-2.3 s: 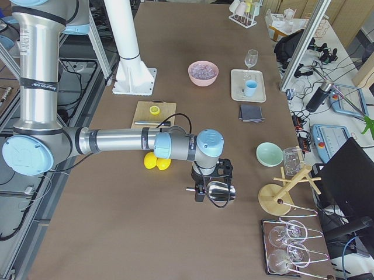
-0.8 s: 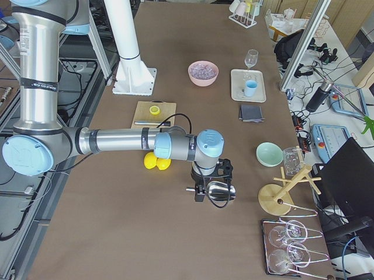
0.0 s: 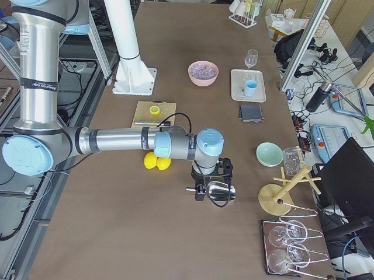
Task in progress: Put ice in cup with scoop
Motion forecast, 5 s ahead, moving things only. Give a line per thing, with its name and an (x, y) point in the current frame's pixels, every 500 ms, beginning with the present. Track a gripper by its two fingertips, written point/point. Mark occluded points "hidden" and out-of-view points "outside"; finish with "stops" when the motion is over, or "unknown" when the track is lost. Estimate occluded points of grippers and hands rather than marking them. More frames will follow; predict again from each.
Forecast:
robot's left gripper: outside outside outside/(213, 4) (219, 5)/(216, 10) (218, 15)/(213, 19) (213, 29)/(205, 29) (211, 44)/(200, 45) (209, 57)/(197, 57) (210, 63)/(198, 63) stops
robot's right gripper: (197, 178)/(197, 197) (197, 177)/(197, 197) (196, 177)/(193, 196) (196, 171)/(193, 189) (193, 176)/(191, 194) (192, 177)/(190, 194) (192, 181)/(190, 195) (193, 183)/(191, 196) (193, 185)/(191, 195) stops

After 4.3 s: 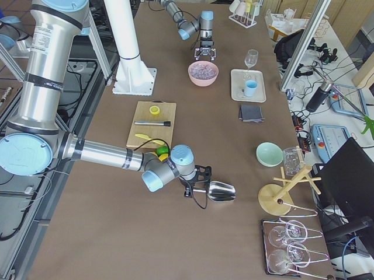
metal ice scoop: (216, 191) (216, 191) (216, 191) (216, 190) (217, 186) (218, 182) (220, 174) (224, 160) (227, 150) (230, 140) (230, 128)
robot's right gripper: (193, 185)/(191, 195) (193, 186)/(191, 194) (192, 187)/(191, 194) (192, 187)/(191, 193) (192, 188)/(192, 192) (193, 184)/(193, 188) (195, 172)/(195, 176) (198, 161)/(199, 165) (202, 153)/(202, 157) (206, 146)/(207, 150) (207, 136)/(209, 139)

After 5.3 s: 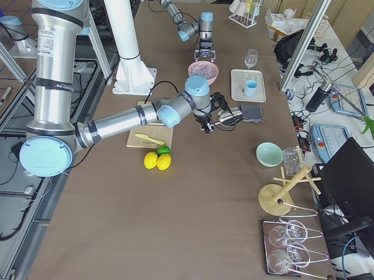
metal ice scoop: (228, 118) (223, 111) (219, 103) (216, 93) (212, 86) (209, 80) (206, 77) (204, 73) (204, 72) stops
robot's right gripper: (205, 129)/(208, 132) (206, 121)/(209, 124) (201, 117)/(204, 119) (204, 105)/(207, 107) (202, 98)/(206, 99) (201, 91)/(204, 92) (198, 88)/(202, 89) (194, 82)/(197, 83) (195, 79)/(199, 79) (197, 75)/(201, 76) (197, 75)/(201, 75)

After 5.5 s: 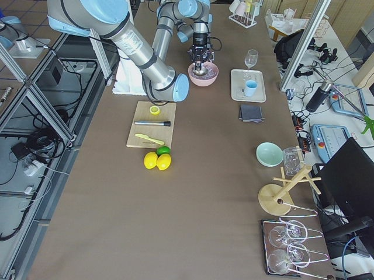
metal ice scoop: (200, 69) (201, 70) (202, 71) (202, 72) (202, 73) (201, 73) (201, 74) (201, 76) (201, 78) stops
robot's right gripper: (196, 71)/(200, 71) (198, 70)/(201, 70) (198, 71)/(201, 71) (197, 73)/(201, 73) (198, 75)/(202, 75) (199, 79)/(202, 79) (199, 82)/(202, 82) (199, 87)/(202, 87) (199, 91)/(202, 91) (199, 95)/(202, 94) (198, 96)/(201, 96)

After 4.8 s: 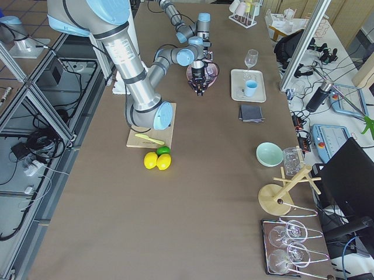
metal ice scoop: (200, 80) (200, 79) (200, 79) (200, 78) (200, 77) (201, 77) (204, 78) (210, 81) (219, 85) (227, 86) (234, 86)
robot's left gripper: (207, 68)/(195, 67) (207, 68)/(195, 67) (207, 67)/(195, 67) (207, 67)/(195, 67) (207, 68)/(194, 67) (206, 68)/(194, 67) (207, 67)/(195, 67) (206, 66)/(194, 65) (207, 61)/(195, 60) (211, 54)/(200, 54) (221, 42)/(210, 45)
robot's right gripper: (198, 95)/(202, 95) (196, 95)/(200, 95) (197, 94)/(201, 94) (198, 91)/(201, 92) (197, 92)/(200, 92) (197, 92)/(200, 92) (198, 93)/(201, 93) (201, 96)/(205, 97) (205, 100)/(208, 102) (209, 102)/(212, 104) (214, 100)/(217, 102)

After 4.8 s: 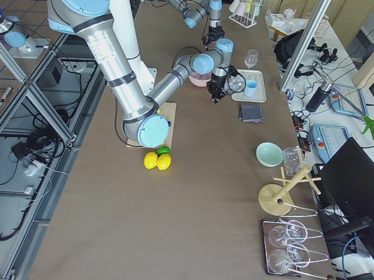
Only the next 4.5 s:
metal ice scoop: (231, 86) (239, 85) (245, 83) (248, 81) (249, 81) (248, 81) (246, 82) (245, 83) stops
robot's left gripper: (218, 49)/(207, 50) (222, 30)/(214, 34) (224, 13)/(219, 19) (224, 5)/(222, 11) outside/(220, 4) outside outside stops
robot's right gripper: (213, 101)/(215, 102) (219, 98)/(221, 100) (226, 95)/(229, 97) (229, 93)/(231, 95) (228, 91)/(231, 93) (228, 91)/(231, 93) (228, 91)/(230, 93) (228, 90)/(230, 92) stops

